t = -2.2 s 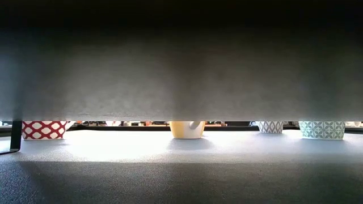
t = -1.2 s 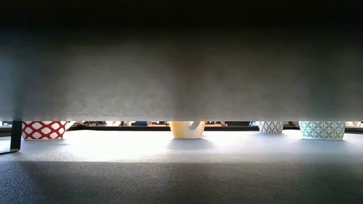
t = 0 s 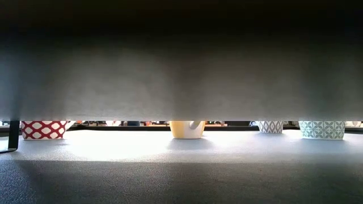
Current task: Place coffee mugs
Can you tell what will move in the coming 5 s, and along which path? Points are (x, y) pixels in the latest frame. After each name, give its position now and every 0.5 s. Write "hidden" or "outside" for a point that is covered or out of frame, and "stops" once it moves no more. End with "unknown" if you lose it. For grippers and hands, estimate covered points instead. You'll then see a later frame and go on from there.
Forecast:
dark shelf with metal legs: (179, 63) (178, 63) (178, 64) (178, 64) (178, 64) (178, 64) (178, 64) (181, 64) (185, 64) (190, 64) (191, 63)

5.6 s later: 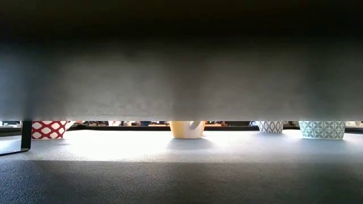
red and white lattice mug: (44, 118) (44, 118) (44, 118) (51, 117) hidden hidden hidden hidden hidden hidden hidden

